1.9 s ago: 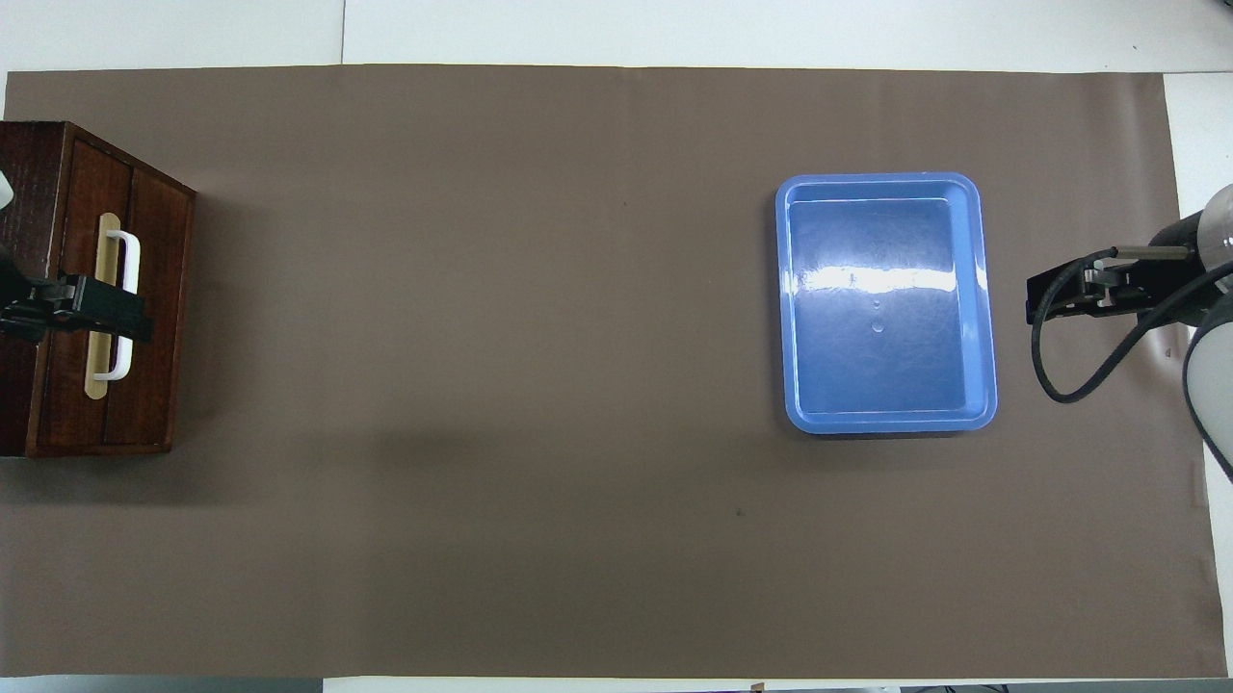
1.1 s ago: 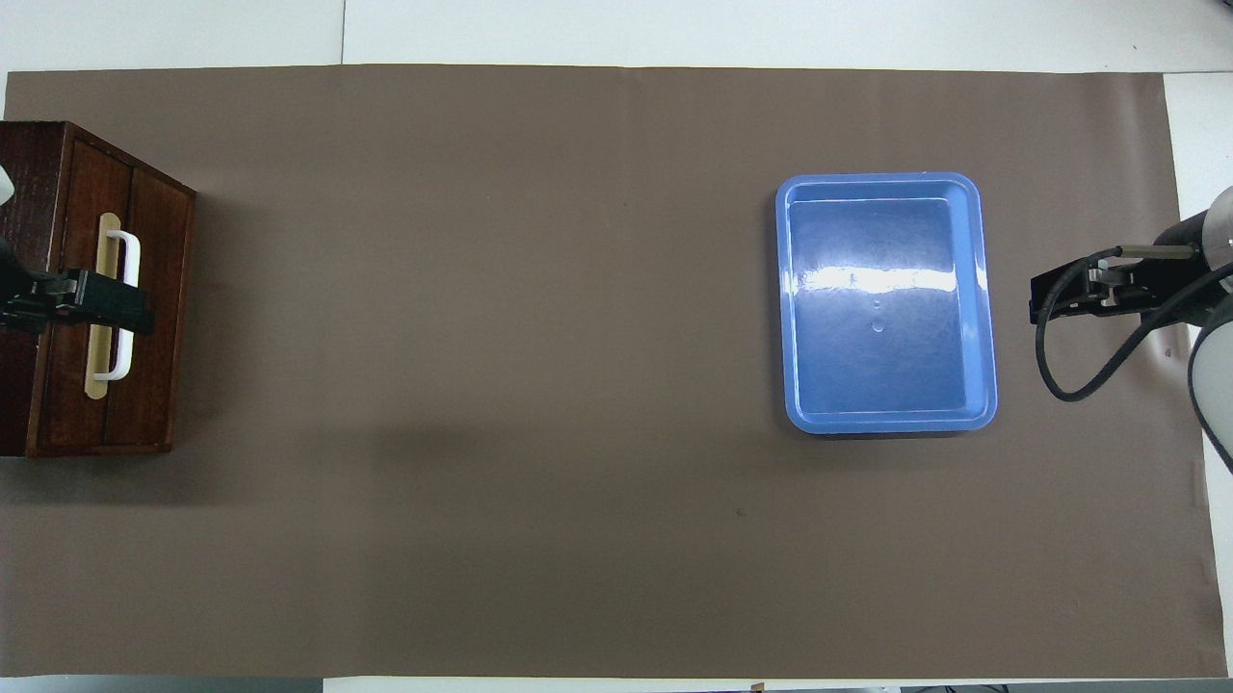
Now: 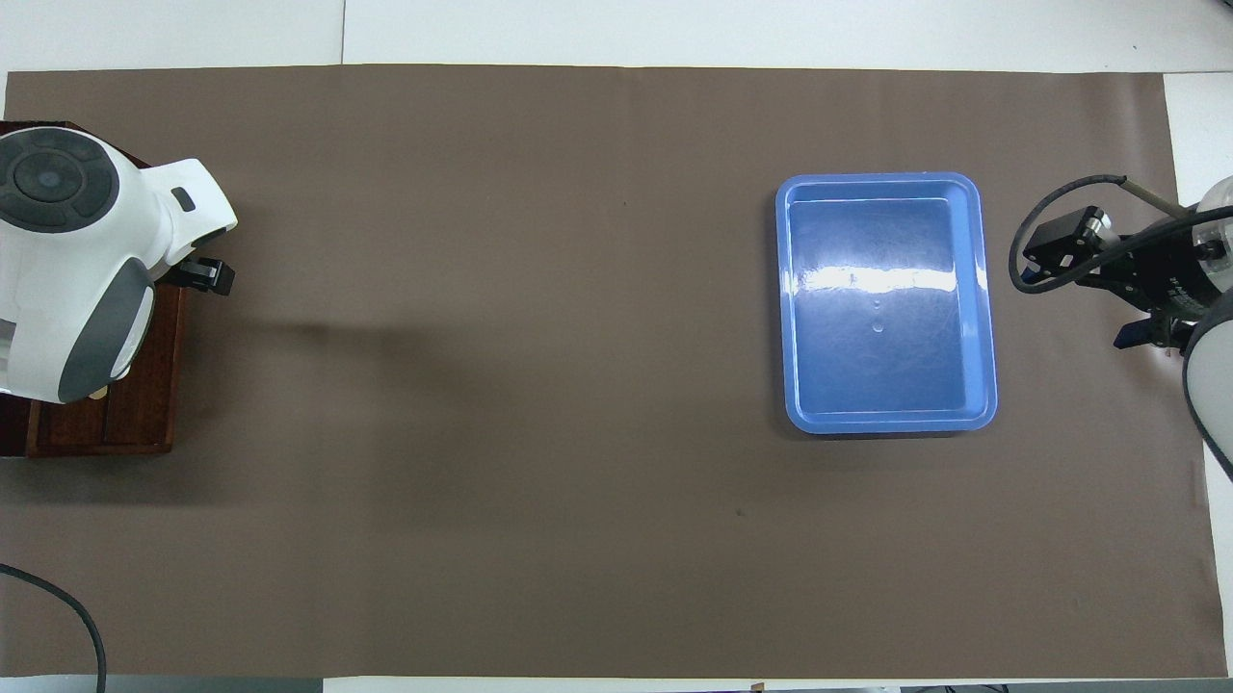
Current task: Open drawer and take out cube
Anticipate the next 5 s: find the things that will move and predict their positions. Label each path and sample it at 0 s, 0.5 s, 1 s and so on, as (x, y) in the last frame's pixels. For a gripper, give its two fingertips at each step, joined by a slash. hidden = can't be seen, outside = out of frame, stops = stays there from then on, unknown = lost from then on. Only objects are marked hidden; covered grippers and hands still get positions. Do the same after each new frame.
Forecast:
wooden drawer with white handle: (46, 300) (46, 300) (60, 299) (94, 297) (134, 296) (150, 296) stops
robot's left gripper: (196, 281)/(104, 258) (198, 288)/(109, 270) (235, 278)/(149, 268) (306, 272)/(224, 267) (335, 273)/(255, 271) (358, 274)/(279, 274) (357, 254)/(273, 259) (276, 196)/(192, 235) (156, 202)/(101, 277) (129, 225)/(117, 307) (159, 256)/(151, 334)
robot's right gripper: (1120, 333)/(1030, 277) (1060, 350)/(997, 269) (1018, 356)/(974, 266) (982, 354)/(949, 261) (915, 316)/(897, 226) (811, 306)/(799, 224) (758, 309)/(748, 228) (711, 304)/(701, 226) (710, 302)/(698, 225) (708, 296)/(695, 217) (702, 295)/(688, 217)

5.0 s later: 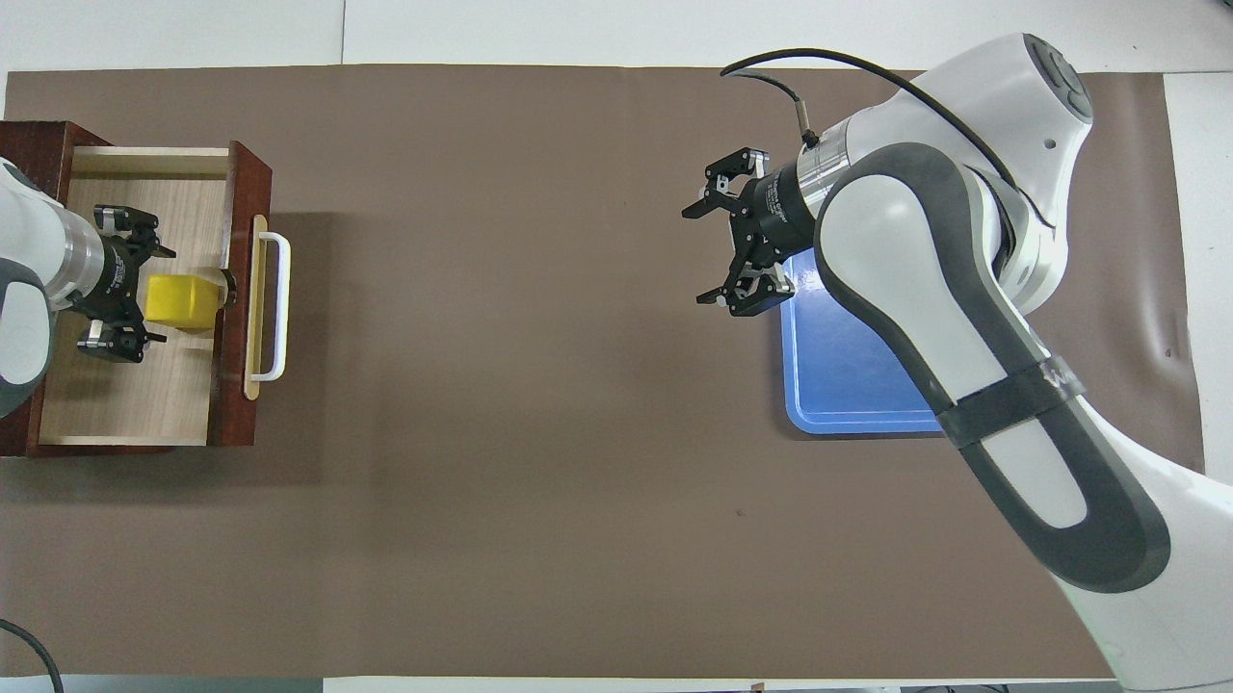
yellow cube: (183, 302) (182, 301) (169, 280) (155, 241) (260, 227) (393, 238) (474, 256) (501, 275) (518, 287) stops
robot's left gripper: (159, 256)/(151, 334) (161, 263)/(163, 327) (153, 258)/(155, 305) (131, 216)/(133, 268) (287, 205)/(298, 255) (408, 222)/(419, 270) (463, 246)/(471, 293) (501, 270)/(508, 315) stops
robot's right gripper: (702, 295)/(688, 217) (699, 296)/(685, 217) (699, 295)/(685, 217) (699, 295)/(685, 217) (699, 295)/(685, 217) (695, 298)/(681, 220) (669, 295)/(654, 219) (647, 279)/(632, 204) (625, 278)/(608, 204) (580, 289)/(564, 217) (553, 304)/(541, 231)

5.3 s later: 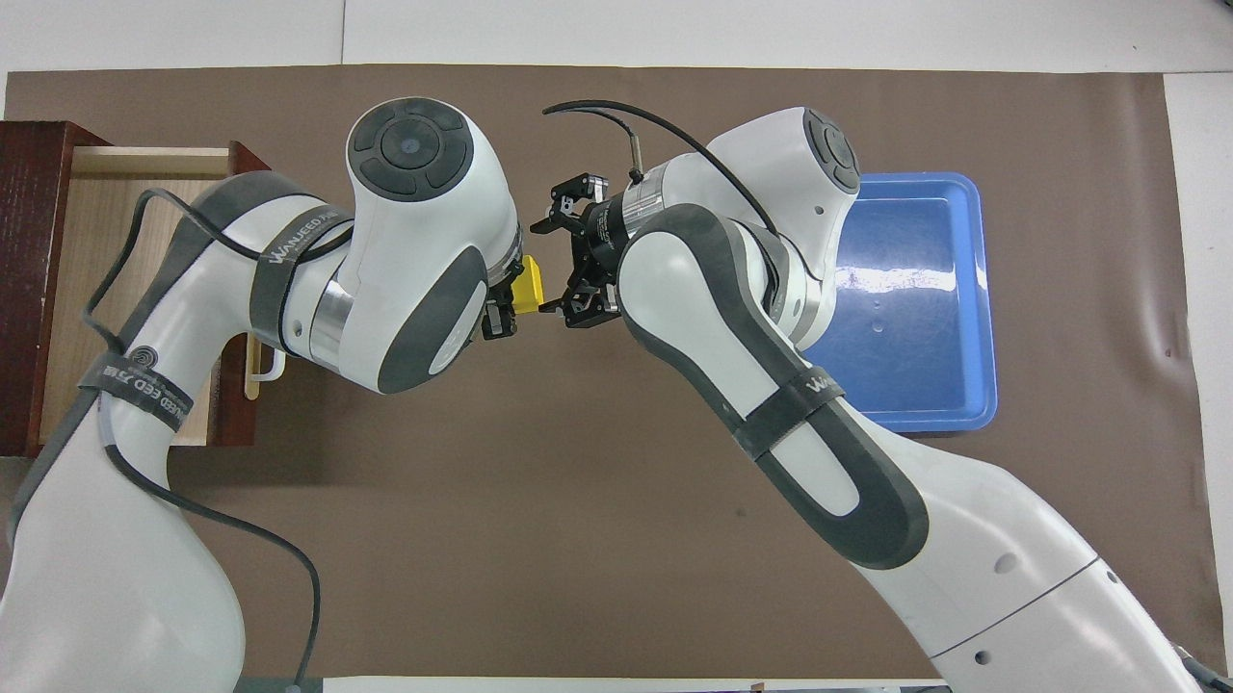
wooden drawer with white handle: (154, 296) (154, 296) (154, 296) (154, 296) (154, 296) (154, 296) (154, 296) (149, 296) (119, 297) (63, 298) (46, 298)
yellow cube: (514, 285) (512, 282) (509, 279) (506, 277) (506, 275) (510, 270) (512, 268) (512, 268) (525, 259) (565, 236) (749, 198)
robot's left gripper: (494, 265)/(502, 310) (491, 264)/(500, 309) (487, 262)/(495, 307) (485, 260)/(492, 304) (482, 252)/(492, 309) (421, 224)/(437, 301) (326, 217)/(333, 292) (251, 216)/(248, 290) (218, 214)/(209, 290) (124, 220)/(116, 296) (88, 220)/(80, 297)
robot's right gripper: (543, 304)/(535, 232) (530, 304)/(526, 231) (513, 305)/(510, 245) (511, 300)/(508, 254) (512, 296)/(510, 250) (516, 292)/(514, 246) (518, 290)/(517, 244) (519, 290)/(517, 244) (519, 290)/(517, 244) (567, 257)/(567, 212) (754, 219)/(752, 175)

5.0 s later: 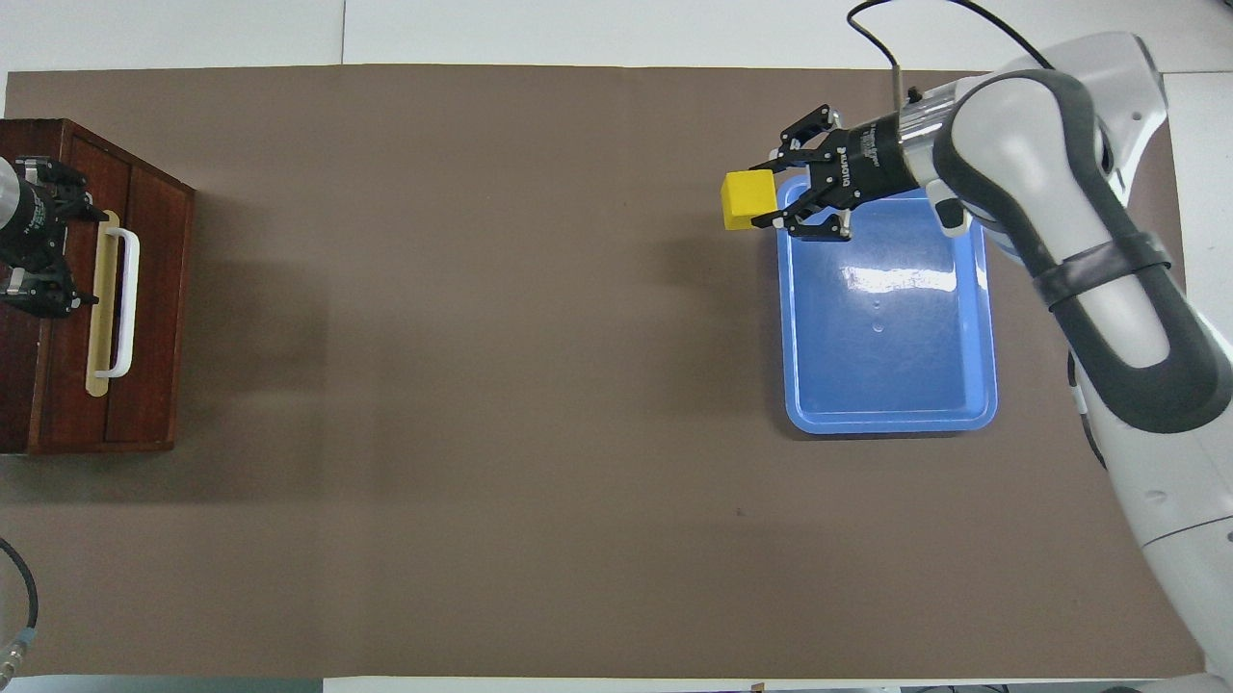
yellow cube: (749, 198) (869, 212) (873, 232) (852, 238) (850, 248) stops
robot's left gripper: (88, 220)/(80, 297) (89, 212)/(49, 288) (80, 261)/outside (139, 314)/(37, 345) (149, 332)/(46, 351) (146, 330)/(42, 348) (138, 326)/(33, 345) (154, 329)/(48, 342) (160, 332)/(55, 340) (159, 329)/(54, 332) (157, 319)/(52, 322)
robot's right gripper: (754, 219)/(752, 175) (891, 245)/(888, 203) (871, 243)/(871, 202) (856, 256)/(857, 217) (850, 269)/(850, 231) (848, 275)/(848, 234) (867, 275)/(862, 205) (911, 280)/(885, 199) (1063, 293)/(996, 221) (1108, 303)/(1015, 270) (1147, 288)/(1044, 285)

